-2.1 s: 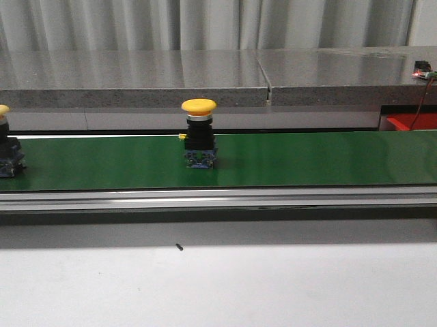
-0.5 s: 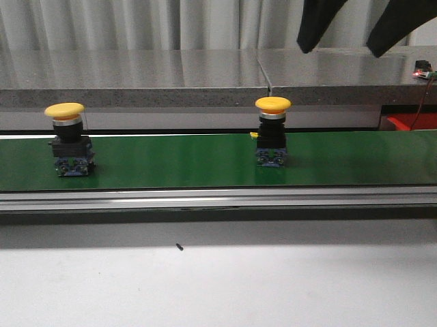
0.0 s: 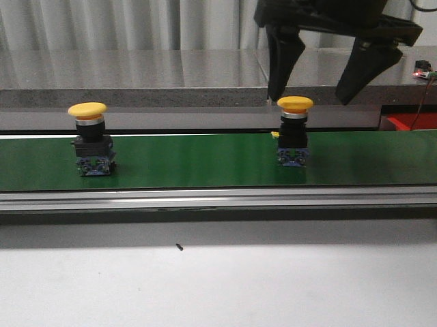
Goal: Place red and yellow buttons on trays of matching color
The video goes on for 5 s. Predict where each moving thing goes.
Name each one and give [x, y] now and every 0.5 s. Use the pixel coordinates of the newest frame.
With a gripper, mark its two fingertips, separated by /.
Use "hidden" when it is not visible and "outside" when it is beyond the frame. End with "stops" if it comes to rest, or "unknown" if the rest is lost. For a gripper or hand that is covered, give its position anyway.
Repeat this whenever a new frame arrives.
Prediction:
yellow push button: [294, 131] [303, 129] [379, 63] hidden hidden hidden hidden hidden hidden hidden hidden
yellow push button: [92, 139] [115, 139] [140, 138] [163, 138] [186, 138] [210, 137] [233, 137] [256, 137] [279, 136] [301, 136] [326, 135]
robot's right gripper: [284, 90]/[337, 95] [289, 100]/[318, 103] [368, 31]/[401, 35] outside outside outside outside outside outside [411, 74]/outside [332, 105]/[375, 105]

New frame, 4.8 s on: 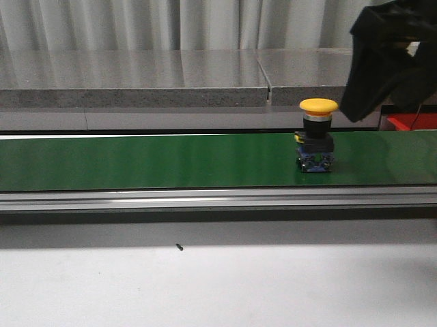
yellow push button: [316, 136] [335, 135] [376, 118] [423, 98] hidden hidden hidden hidden hidden hidden hidden
robot's right gripper: [357, 105]/[399, 102] [317, 107]/[358, 109] [328, 93]/[356, 95] outside outside outside outside outside outside outside outside

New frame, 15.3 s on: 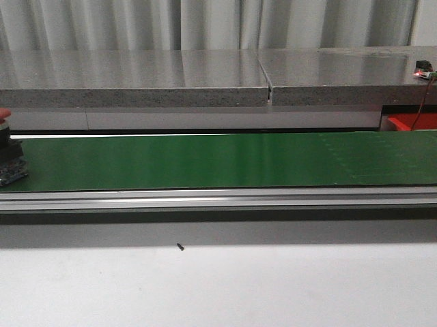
red push button: [2, 148] [21, 147] [44, 147] [67, 146] [91, 146] [113, 145] [133, 145] [152, 145] [171, 144] [191, 144] [213, 144]
red push button: hidden hidden hidden hidden hidden hidden hidden [0, 138] [4, 137] [20, 136] [40, 135]

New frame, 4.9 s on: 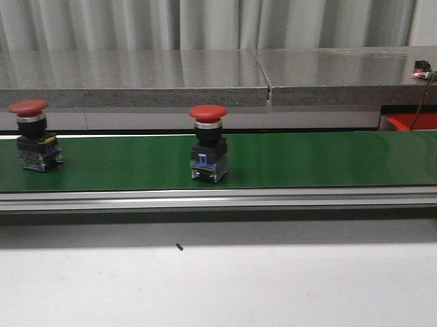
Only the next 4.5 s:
red push button: [208, 144] [233, 143] [258, 143] [282, 142] [302, 141] [314, 127] hidden hidden [434, 104] [435, 115]
red push button: [36, 136] [58, 135] [81, 135] [103, 134] [123, 134] [143, 134] [164, 133] [185, 133] [207, 132] [227, 132]
robot's right gripper: outside outside [351, 42]/[405, 42] [297, 91]/[354, 94] [279, 114]/[327, 115] [287, 113]/[315, 114] [382, 40]/[412, 42] outside [435, 69]/outside [433, 97]/outside

